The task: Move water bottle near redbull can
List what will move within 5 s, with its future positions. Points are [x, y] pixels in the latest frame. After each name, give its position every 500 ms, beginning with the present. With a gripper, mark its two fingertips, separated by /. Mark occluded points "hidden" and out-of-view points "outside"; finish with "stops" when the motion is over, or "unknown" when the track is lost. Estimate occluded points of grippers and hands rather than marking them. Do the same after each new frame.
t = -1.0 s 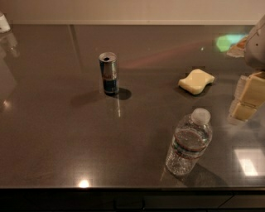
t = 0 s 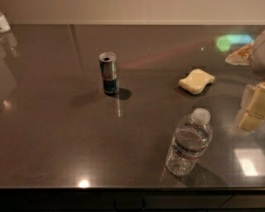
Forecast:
clear plastic water bottle: [189, 143] [189, 143] [189, 143] [189, 143] [189, 143] [189, 143] [187, 141] [179, 132] [166, 113] [152, 93] [142, 77]
robot gripper: [226, 60]/[238, 132] [223, 77]/[250, 157] [213, 85]/[244, 169] [200, 90]/[232, 176] [188, 95]/[220, 183] [180, 102]/[206, 176] [175, 118]/[185, 155] [169, 110]/[175, 142] [157, 89]/[159, 123] [149, 65]/[144, 101] [140, 50]/[133, 83]

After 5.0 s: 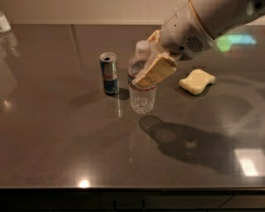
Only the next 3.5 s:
clear plastic water bottle: [142, 77] [137, 72] [134, 68] [132, 67] [130, 68] [130, 70] stops
robot gripper: [140, 50]/[133, 83] [135, 46]/[128, 75] [132, 43]/[125, 71] [131, 43]/[123, 69] [129, 45]/[122, 69] [128, 47]/[121, 71] [128, 48]/[120, 72] [125, 45]/[124, 82]

